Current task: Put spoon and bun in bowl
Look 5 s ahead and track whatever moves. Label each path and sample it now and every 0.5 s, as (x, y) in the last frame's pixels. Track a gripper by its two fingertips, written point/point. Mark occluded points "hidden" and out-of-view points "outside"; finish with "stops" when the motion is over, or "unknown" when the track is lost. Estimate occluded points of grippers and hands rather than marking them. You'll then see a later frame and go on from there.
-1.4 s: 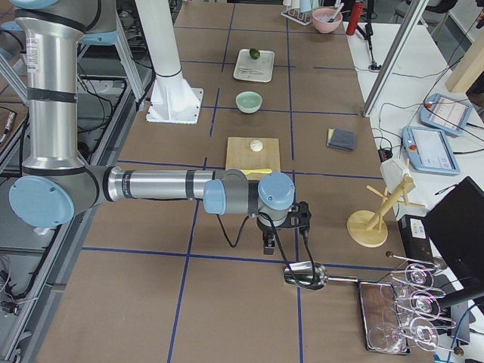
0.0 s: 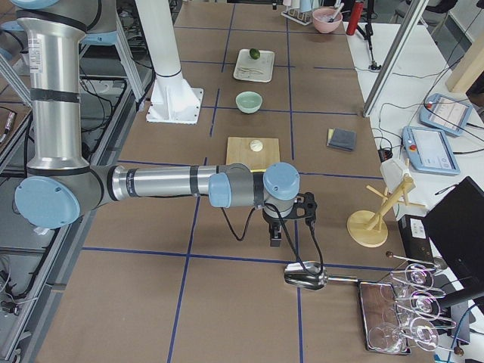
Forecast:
white spoon: (250, 70) (250, 70) (250, 70) (250, 70) (250, 70) (250, 70) (250, 70) (249, 70) (249, 69) (250, 67) (257, 60)
robot's left gripper: (276, 6)/(273, 12) (266, 31)/(264, 37) (260, 52)/(259, 59) (258, 64)/(257, 71) (257, 67)/(256, 74) (257, 69)/(256, 74) (256, 69)/(256, 74) (255, 70)/(254, 74) (254, 71)/(254, 73) (255, 66)/(255, 68) (265, 56)/(265, 57)
robot's right gripper: (273, 213)/(274, 239) (278, 206)/(279, 231) (283, 189)/(283, 213) (283, 172)/(281, 195) (281, 162)/(278, 184) (281, 159)/(279, 181) (282, 153)/(280, 174) (280, 140)/(277, 159) (278, 129)/(274, 148) (273, 120)/(269, 137) (262, 123)/(260, 138)

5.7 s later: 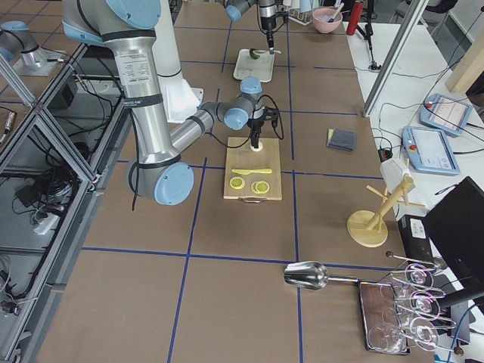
white spoon: (266, 51) (267, 53) (268, 55) (269, 57) hidden hidden hidden hidden hidden hidden (255, 102)
round white bun: (256, 145) (256, 145) (256, 145) (256, 144) (262, 137) (268, 130) (272, 123) (272, 119) (268, 108) (258, 102) (248, 97)
robot's left gripper: (270, 54)/(271, 55) (271, 55)/(271, 56) (272, 57)/(272, 58) (273, 59)/(273, 61) (268, 70)/(268, 71) (259, 86)/(260, 87) (260, 94)/(260, 95) (261, 90)/(263, 94) (271, 66)/(272, 72) (284, 41)/(283, 49) (288, 31)/(287, 39)
robot's right gripper: (258, 134)/(256, 148) (259, 139)/(256, 152) (257, 140)/(255, 152) (257, 143)/(256, 148) (263, 137)/(262, 143) (270, 125)/(269, 131) (272, 121)/(271, 127) (272, 117)/(271, 124) (269, 105)/(267, 111) (256, 95)/(254, 102) (248, 94)/(246, 100)

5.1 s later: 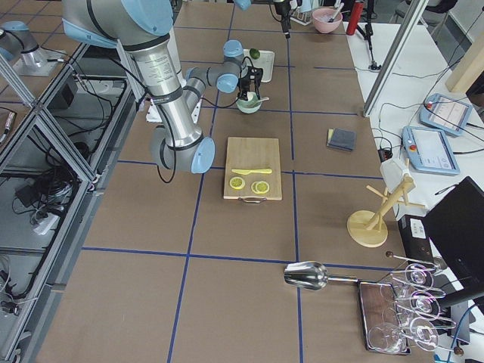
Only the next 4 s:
robot's left gripper: (288, 30)/(287, 39) (288, 30)/(287, 39) (288, 27)/(286, 36) (291, 10)/(288, 19) outside/(283, 3) outside outside outside outside
robot's right gripper: (248, 94)/(246, 100) (250, 88)/(246, 102) (260, 91)/(256, 105) (273, 116)/(273, 131) (279, 158)/(283, 176) (275, 204)/(281, 227) (275, 219)/(281, 244) stops

